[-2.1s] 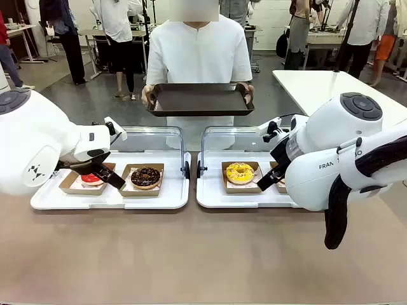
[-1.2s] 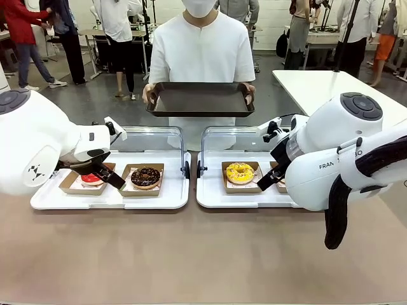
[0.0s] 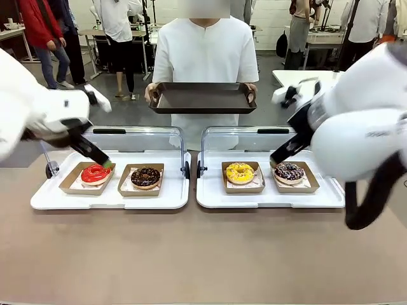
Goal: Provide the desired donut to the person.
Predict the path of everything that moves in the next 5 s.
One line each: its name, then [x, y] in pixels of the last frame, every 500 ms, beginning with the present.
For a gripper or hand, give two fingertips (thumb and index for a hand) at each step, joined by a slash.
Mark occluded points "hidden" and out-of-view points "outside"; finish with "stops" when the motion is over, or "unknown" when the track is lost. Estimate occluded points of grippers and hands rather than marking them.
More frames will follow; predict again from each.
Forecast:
hand on the left: [153, 88]/[151, 100] [156, 86]/[154, 98] [157, 85]/[155, 98] [157, 85]/[155, 98] [157, 84]/[154, 97] [156, 84]/[154, 97] [155, 85]/[153, 97] [156, 85]/[153, 97] [156, 85]/[153, 97] [149, 69]/[141, 69] [147, 77]/[138, 80]
robot's left gripper: [111, 169]/[90, 154] [76, 115]/[51, 101] [69, 109]/[43, 94] [69, 107]/[43, 92] [72, 105]/[57, 93] [37, 96]/[42, 85] [1, 106]/[17, 91] outside/[2, 98] outside stops
robot's right gripper: [294, 151]/[271, 165] [330, 122]/[302, 140] [337, 117]/[309, 134] [338, 116]/[309, 134] [348, 109]/[334, 126] [391, 111]/[391, 121] outside outside outside outside outside

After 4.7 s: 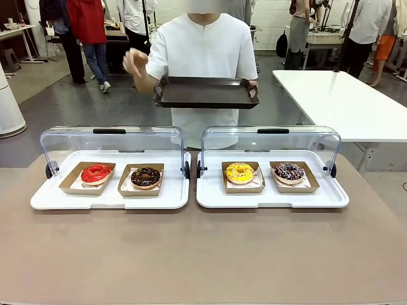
hand on the left: [144, 58]/[132, 51] [150, 89]/[142, 99] [148, 103]/[142, 124] [146, 107]/[142, 128] [144, 107]/[142, 128] [142, 104]/[140, 126] [142, 102]/[141, 123] [147, 103]/[145, 124] [149, 104]/[148, 125] [152, 104]/[150, 125] [153, 104]/[151, 125]
robot's left gripper: outside outside outside outside outside outside/[0, 101] [25, 139]/[44, 119] [75, 175]/[88, 156] [95, 191]/[105, 172] stops

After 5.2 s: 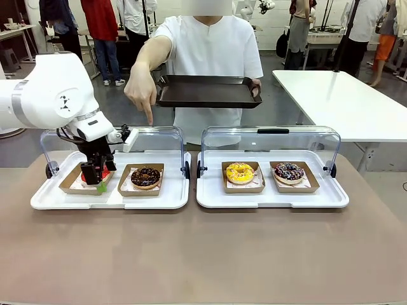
chocolate donut in cardboard box: [142, 179] [142, 179] [142, 179] [142, 179] [142, 179] [142, 179] [140, 177] [139, 175] [139, 176] [139, 178] [140, 171]
hand on the left: [153, 104]/[151, 125] [154, 104]/[152, 125] [155, 103]/[153, 125] [155, 103]/[153, 124] [155, 104]/[153, 125] [155, 104]/[153, 126] [155, 105]/[153, 126] [154, 105]/[152, 126] [155, 97]/[152, 117] [157, 87]/[151, 103] [157, 83]/[152, 96]
robot's left gripper: [101, 190]/[111, 171] [111, 193]/[122, 173] [114, 198]/[124, 179] [116, 199]/[125, 180] [118, 200]/[127, 181] [123, 195]/[125, 191] [124, 192]/[125, 192] [125, 190]/[125, 190] [125, 192]/[125, 191] [119, 199]/[120, 198] [112, 182]/[112, 182]

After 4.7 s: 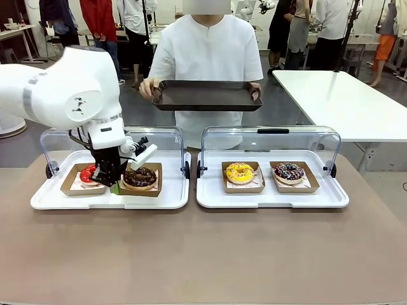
chocolate donut in cardboard box: [139, 179] [140, 165] [142, 151] [144, 146] [144, 146] [144, 146] [144, 146] [145, 141] [147, 115] [149, 90] [150, 86]
dark serving tray: [207, 95] [207, 95] [206, 95] [203, 98] [197, 105] [194, 109] stops
hand on the left: [157, 83]/[151, 97] [157, 82]/[152, 95] [157, 81]/[154, 94] [152, 82]/[148, 95] [143, 86]/[139, 99] [139, 88]/[136, 102] [138, 90]/[135, 103] [138, 90]/[135, 103] [136, 91]/[134, 105] stops
hand on the right: [256, 86]/[255, 98] [255, 86]/[254, 98] [254, 85]/[254, 97] [253, 86]/[254, 100] [252, 92]/[253, 107] [251, 95]/[252, 112] stops
robot's left gripper: [116, 192]/[116, 192] [112, 177]/[112, 177] [116, 159]/[117, 159] [116, 160]/[117, 160] [116, 160]/[117, 160] [116, 160]/[117, 160] [116, 160]/[117, 160] [118, 157]/[119, 157] [126, 106]/[126, 106] [127, 92]/[127, 91] [126, 89]/[127, 89]

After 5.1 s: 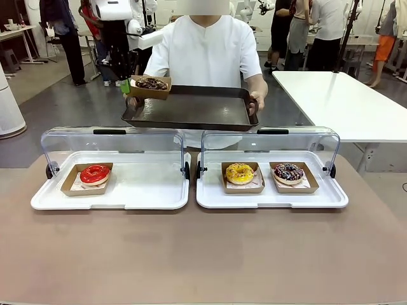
chocolate donut in cardboard box: [150, 87] [157, 97] [161, 101] [160, 102] [158, 104] [157, 105] [156, 106] [157, 106] [161, 100] [166, 98] [168, 100]
hand on the left: [133, 92]/[132, 106] [130, 93]/[130, 107] [130, 95]/[132, 109] [130, 96]/[131, 110] [132, 96]/[130, 111] [131, 98]/[130, 113] [130, 98]/[129, 113] [130, 97]/[130, 113] [135, 93]/[135, 108] [143, 92]/[142, 105] [147, 94]/[146, 106]
hand on the right: [252, 95]/[251, 111] [252, 95]/[251, 112] [252, 96]/[251, 112] [252, 97]/[251, 113] [251, 98]/[250, 114] [249, 99]/[249, 115] [249, 99]/[249, 116] [249, 98]/[249, 115] [249, 93]/[250, 108] [244, 93]/[246, 105] [243, 95]/[247, 105]
robot's left gripper: [127, 90]/[127, 90] [135, 102]/[136, 102] [136, 108]/[143, 103] [137, 108]/[146, 103] [131, 106]/[147, 98] [132, 104]/[148, 93] [108, 113]/[128, 98] [69, 156]/[94, 132] stops

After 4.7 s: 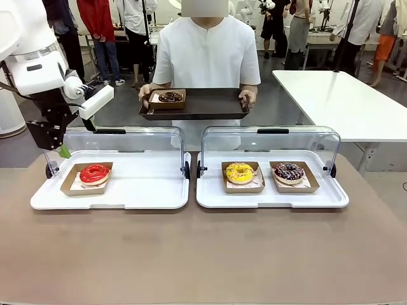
hand on the right: [241, 95]/[244, 105] [244, 96]/[249, 105] [247, 96]/[253, 104] [260, 62]/[273, 57] [257, 66]/[270, 59] [254, 70]/[267, 64] [258, 65]/[270, 58] [285, 48]/[302, 38] [305, 50]/[317, 35] [301, 86]/[309, 97] [298, 103]/[304, 123]
robot's left gripper: [68, 156]/[92, 132] [68, 156]/[92, 132] [67, 155]/[92, 131] [26, 114]/[41, 84] outside outside outside stops

